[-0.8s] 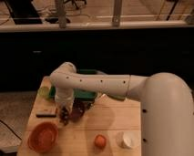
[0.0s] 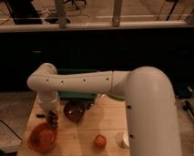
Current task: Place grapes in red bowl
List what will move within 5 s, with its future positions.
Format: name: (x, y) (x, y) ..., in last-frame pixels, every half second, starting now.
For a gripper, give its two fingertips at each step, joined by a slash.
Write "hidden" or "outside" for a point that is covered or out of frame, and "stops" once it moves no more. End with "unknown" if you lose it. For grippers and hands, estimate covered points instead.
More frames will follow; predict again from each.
bunch of dark grapes: (52, 120) (51, 121) (50, 122) (49, 123) (48, 124) (47, 125) (45, 127) stops
robot's right gripper: (50, 119)/(48, 119) (42, 123)/(40, 124) (39, 127)/(37, 128) (39, 128)/(36, 129) (41, 126)/(36, 128) (49, 123)/(29, 129) (53, 120)/(27, 127) (48, 121)/(35, 125) (52, 120)/(31, 126) stops

